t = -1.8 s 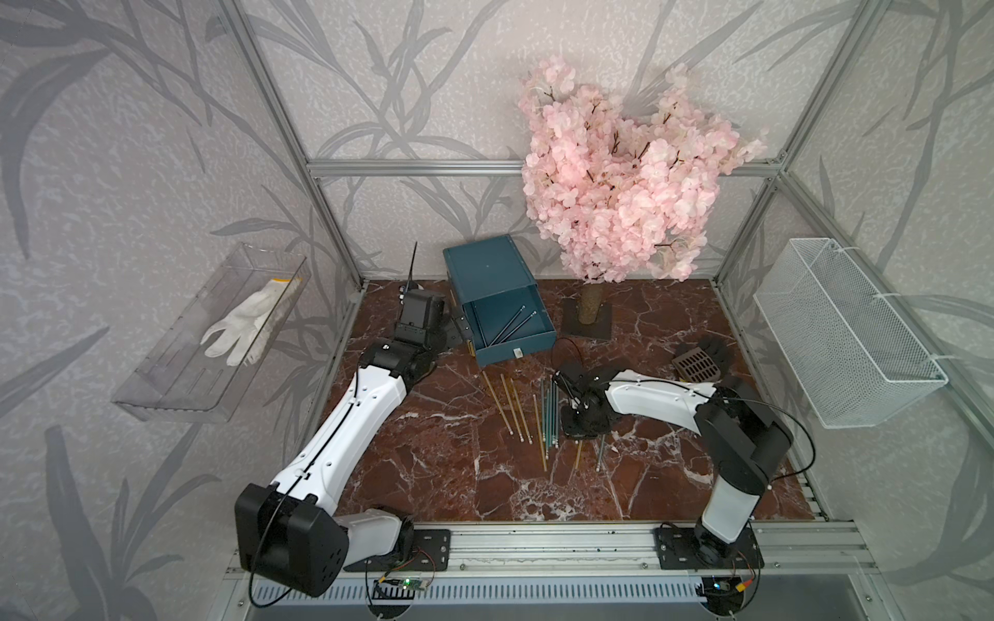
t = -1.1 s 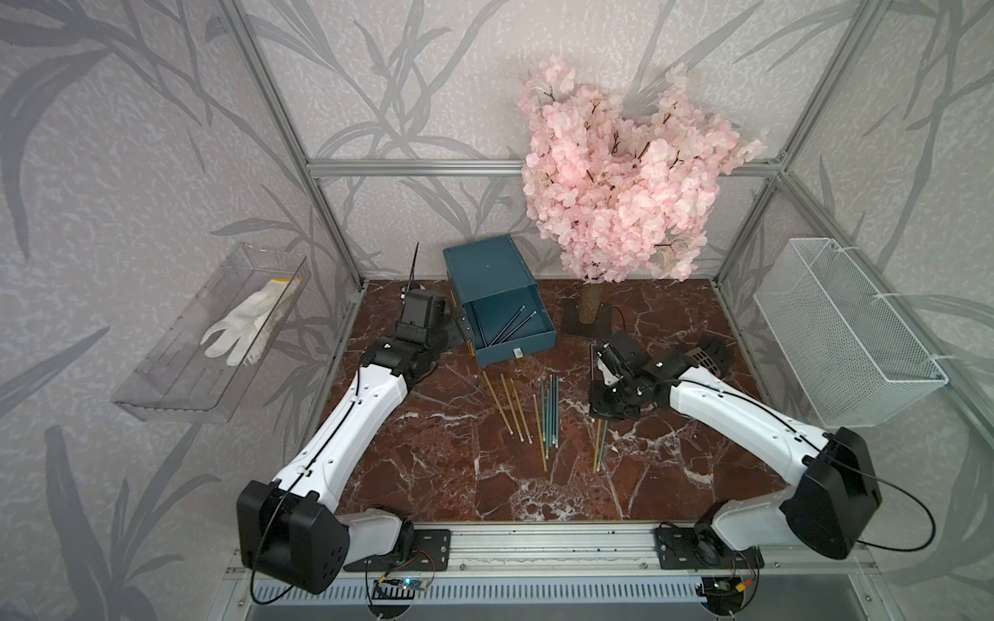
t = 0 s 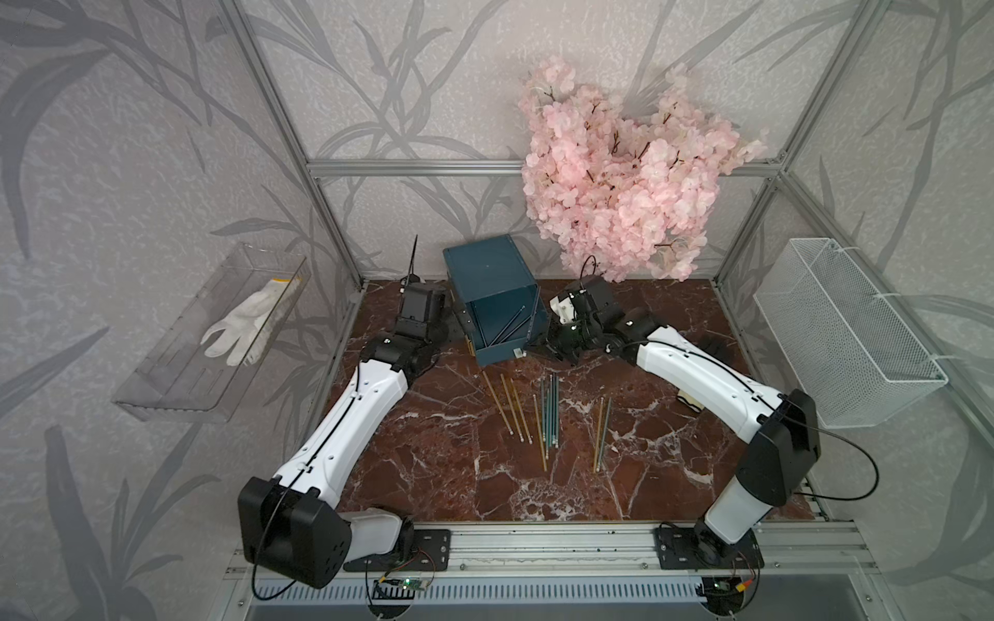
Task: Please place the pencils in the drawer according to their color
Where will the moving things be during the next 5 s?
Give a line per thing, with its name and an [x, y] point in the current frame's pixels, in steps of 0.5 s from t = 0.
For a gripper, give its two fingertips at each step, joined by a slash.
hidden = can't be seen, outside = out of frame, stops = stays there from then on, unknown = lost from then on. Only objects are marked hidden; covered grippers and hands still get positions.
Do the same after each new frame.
dark blue pencil: [536, 314] [519, 317] [511, 318] stops
robot's right gripper: [525, 347]/[526, 349] [508, 340]/[509, 342] [491, 320]/[499, 331] [517, 341]/[529, 350] [550, 401]/[566, 404] [547, 428]/[560, 428] [546, 435]/[557, 434] [544, 433]/[554, 433] [554, 438]/[564, 437] [551, 428]/[561, 428] [548, 432]/[558, 431]

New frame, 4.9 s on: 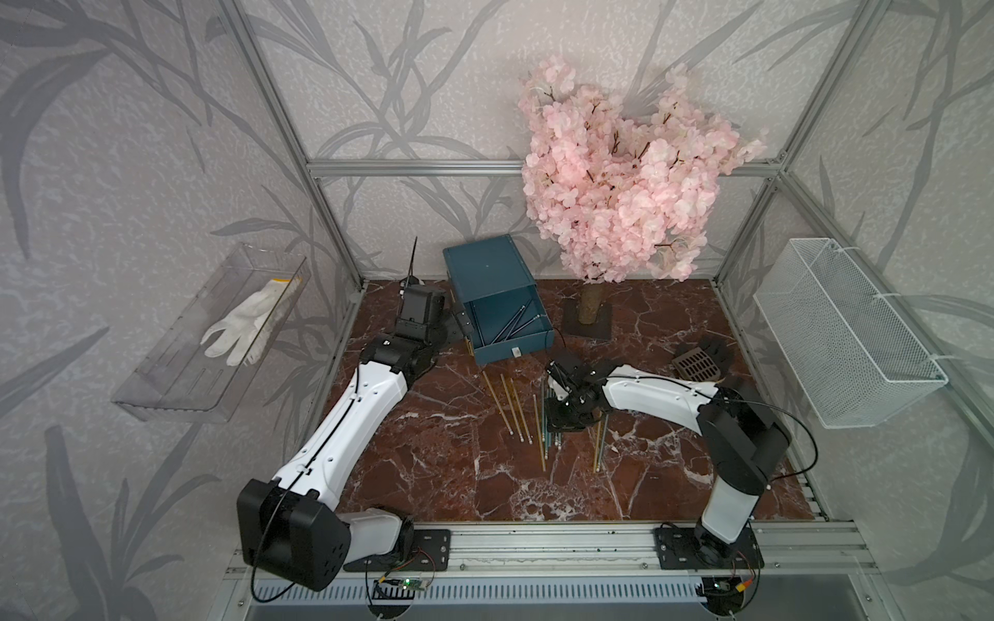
dark blue pencil: [551, 410] [553, 411] [554, 411] [555, 411] [558, 410] [567, 407] [571, 391] [549, 354] [525, 326] [508, 314] [503, 309]
robot's right gripper: [548, 430]/[558, 430] [550, 435]/[559, 435] [557, 440]/[566, 439] [564, 441]/[568, 440] [566, 444]/[569, 444] [573, 440]/[576, 440] [588, 433]/[590, 433] [556, 389]/[558, 389] [517, 357]/[518, 358] [496, 334]/[498, 337] [493, 313]/[505, 331]

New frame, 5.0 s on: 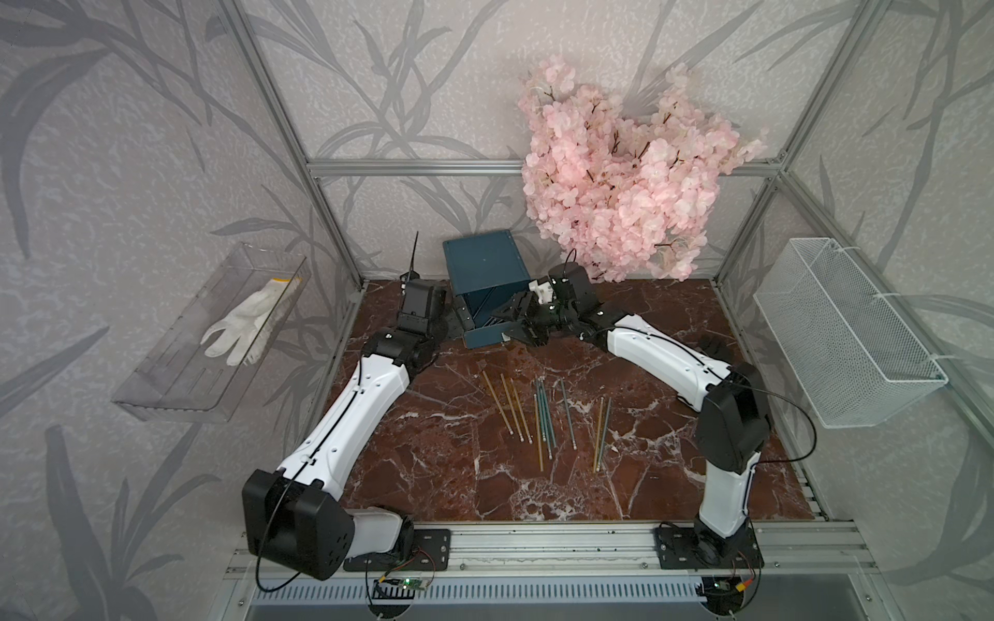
teal drawer with dark pencils: [499, 310] [499, 310] [495, 298] [492, 289] [495, 278] stops
teal drawer: hidden hidden hidden [494, 301] [497, 298] [497, 298] [497, 298] [499, 303] [505, 317] [509, 326] [509, 326]
robot's left gripper: [425, 327]/[462, 309] [411, 283]/[448, 266] [416, 287]/[449, 271] [417, 295]/[450, 278] [426, 300]/[457, 284] [398, 297]/[431, 279] [391, 314]/[425, 294] [398, 325]/[431, 303] [409, 334]/[442, 313] [417, 337]/[451, 317] [422, 334]/[457, 315]
robot's right gripper: [493, 313]/[505, 331] [522, 339]/[522, 339] [505, 321]/[506, 322] [495, 297]/[495, 297] [501, 317]/[509, 332] [507, 316]/[513, 331] [503, 306]/[507, 317] [505, 317]/[505, 318] [512, 339]/[513, 340] [514, 353]/[520, 364] [532, 365]/[545, 378]

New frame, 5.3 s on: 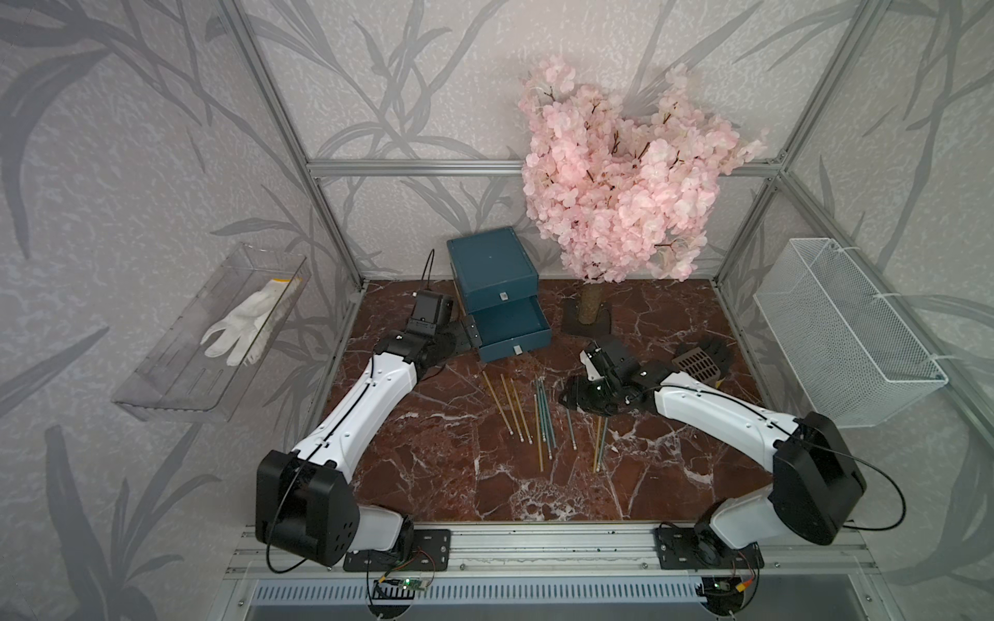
teal pencil: [568, 415] [568, 415] hidden hidden hidden [564, 413] [578, 415] [560, 375] [538, 348] [527, 332] [515, 324]
robot's left gripper: [439, 347]/[475, 331] [450, 377]/[487, 363] [451, 379]/[488, 364] [451, 379]/[488, 364] [451, 378]/[487, 364] [451, 378]/[487, 364] [450, 376]/[487, 361] [443, 343]/[478, 325] [433, 338]/[468, 319] stops
robot's right gripper: [559, 401]/[580, 406] [575, 434]/[597, 430] [569, 447]/[586, 442] [571, 450]/[584, 445] [571, 449]/[580, 446] [577, 447]/[579, 447] [587, 451]/[589, 451] [576, 424]/[578, 424] [531, 385]/[533, 386] [516, 360]/[517, 362] [500, 337]/[501, 339]

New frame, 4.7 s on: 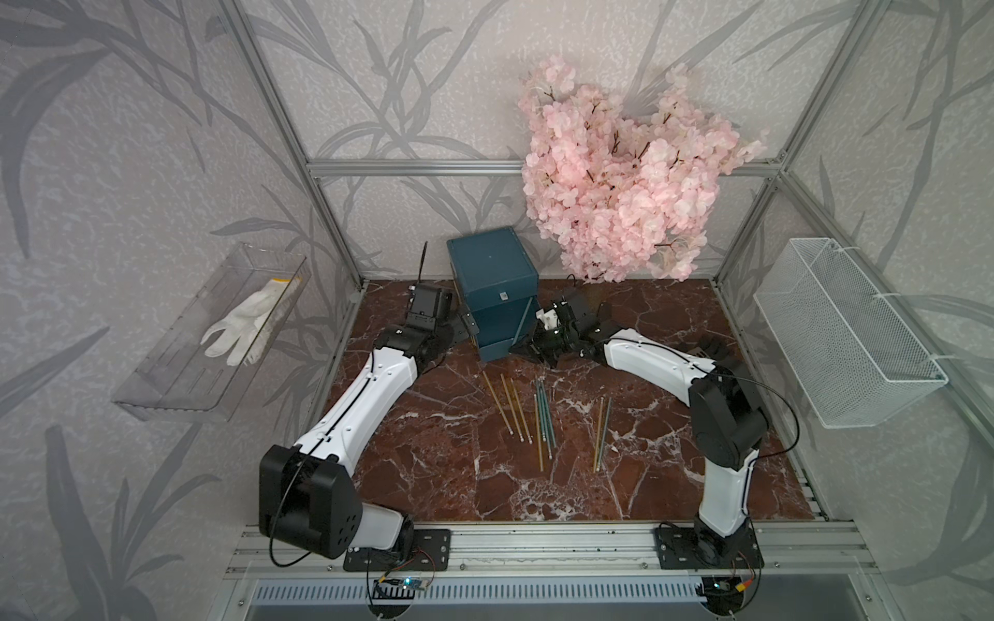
teal pencil: [522, 324] [511, 324] [501, 324] [492, 324] stops
robot's left gripper: [435, 338]/[470, 320] [435, 338]/[470, 319] [436, 343]/[471, 325] [444, 367]/[479, 351] [448, 379]/[483, 362] stops
robot's right gripper: [510, 350]/[511, 352] [492, 326]/[500, 338] [511, 339]/[524, 351] [556, 426]/[576, 426] [560, 435]/[576, 432] [550, 431]/[565, 427] [552, 424]/[563, 422] [549, 397]/[559, 396] [546, 383]/[555, 383] [543, 374]/[550, 374] [546, 373]/[547, 373]

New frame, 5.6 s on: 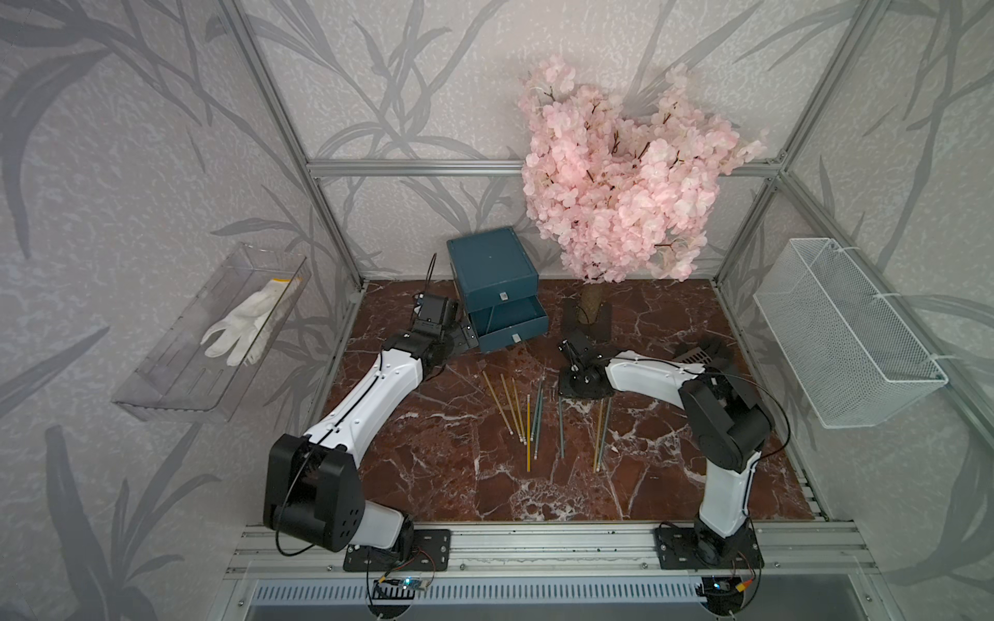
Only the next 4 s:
robot's left gripper: [430, 350]/[466, 333] [437, 332]/[472, 318] [446, 343]/[482, 332] [451, 353]/[486, 342] [440, 355]/[476, 342] [428, 351]/[465, 336] stops
robot's right gripper: [569, 390]/[570, 390] [563, 388]/[575, 391] [559, 384]/[578, 388] [557, 382]/[577, 386] [560, 385]/[577, 388] [556, 387]/[573, 387] [552, 380]/[567, 380] [550, 388]/[562, 388] [553, 390]/[558, 390]

